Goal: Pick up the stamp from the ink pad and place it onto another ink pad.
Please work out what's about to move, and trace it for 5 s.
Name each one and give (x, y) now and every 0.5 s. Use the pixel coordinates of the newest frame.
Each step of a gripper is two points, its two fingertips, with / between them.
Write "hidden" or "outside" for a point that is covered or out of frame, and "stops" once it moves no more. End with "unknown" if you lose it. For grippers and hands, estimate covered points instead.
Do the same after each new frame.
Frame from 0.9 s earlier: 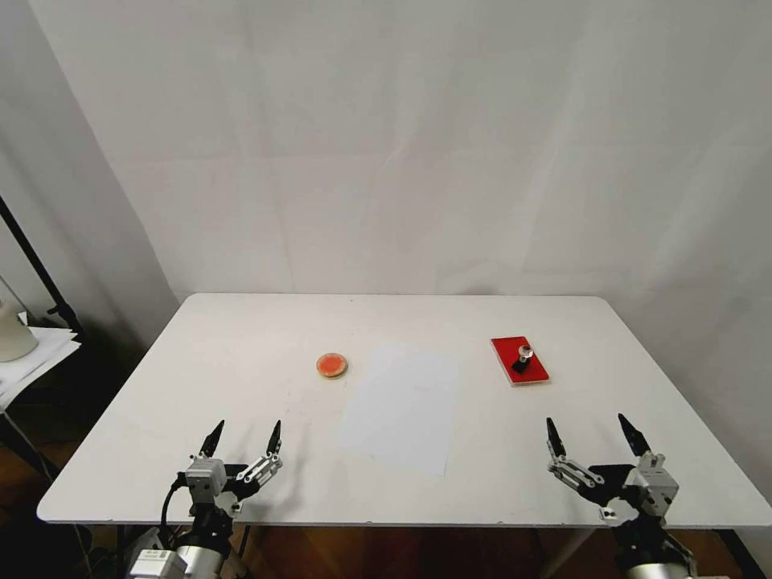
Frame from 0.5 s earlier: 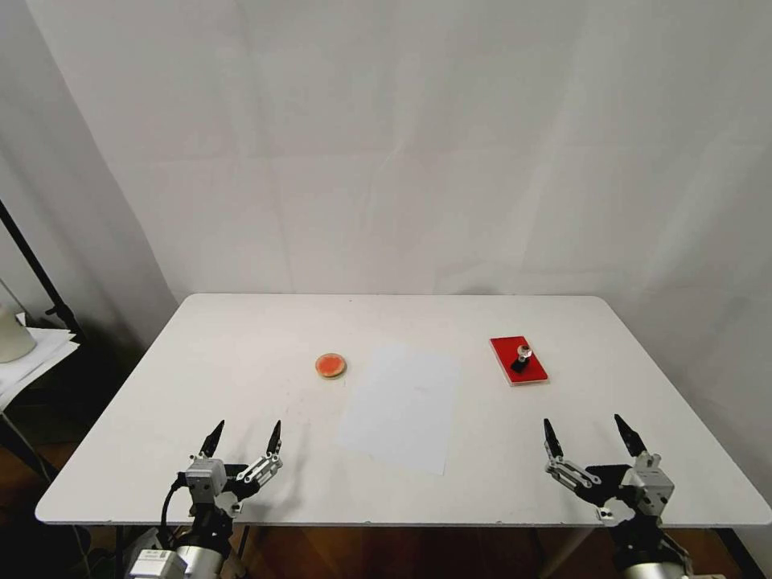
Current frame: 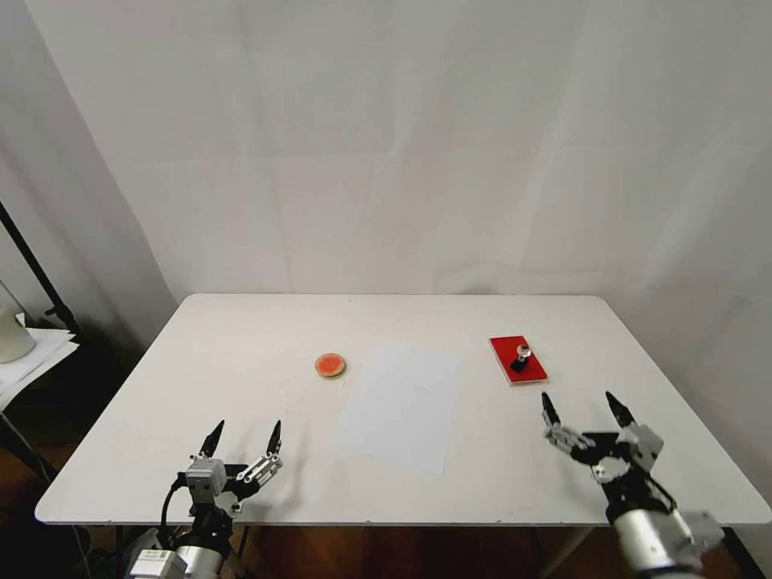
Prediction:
black stamp with silver knob: (522, 359) (522, 359) (522, 359) (522, 359) (474, 360) (413, 361) (403, 368) (376, 324) (331, 345) (323, 353) (322, 357)
robot's right gripper: (611, 400)/(548, 399) (571, 362)/(522, 364) (549, 352)/(506, 352) (532, 350)/(513, 350) (526, 348)/(521, 348) (412, 351)/(408, 353) (401, 366)/(398, 368) (374, 315)/(370, 317) (322, 337)/(318, 340) (318, 343)/(315, 346) (324, 348)/(317, 352)

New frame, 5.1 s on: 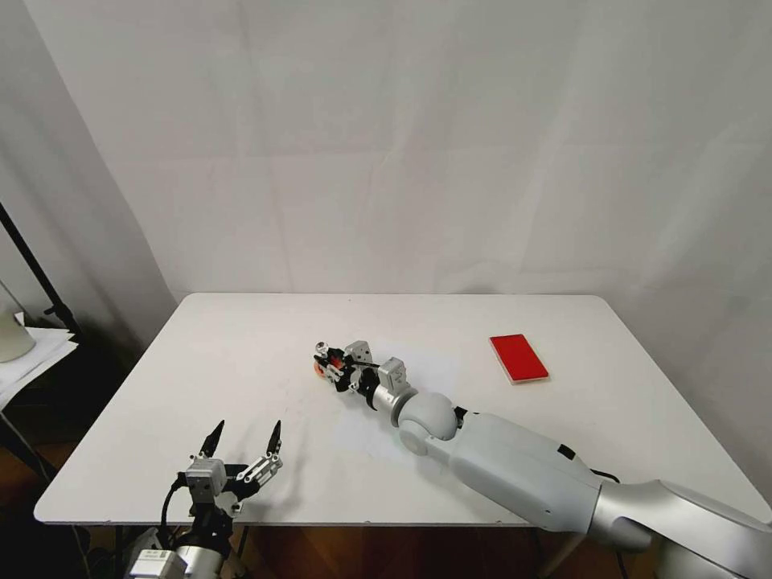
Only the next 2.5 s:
robot's right gripper: (326, 346)/(316, 353) (339, 338)/(308, 358) (347, 344)/(310, 371) (418, 330)/(380, 362) (577, 362)/(522, 369) (614, 419)/(552, 422)

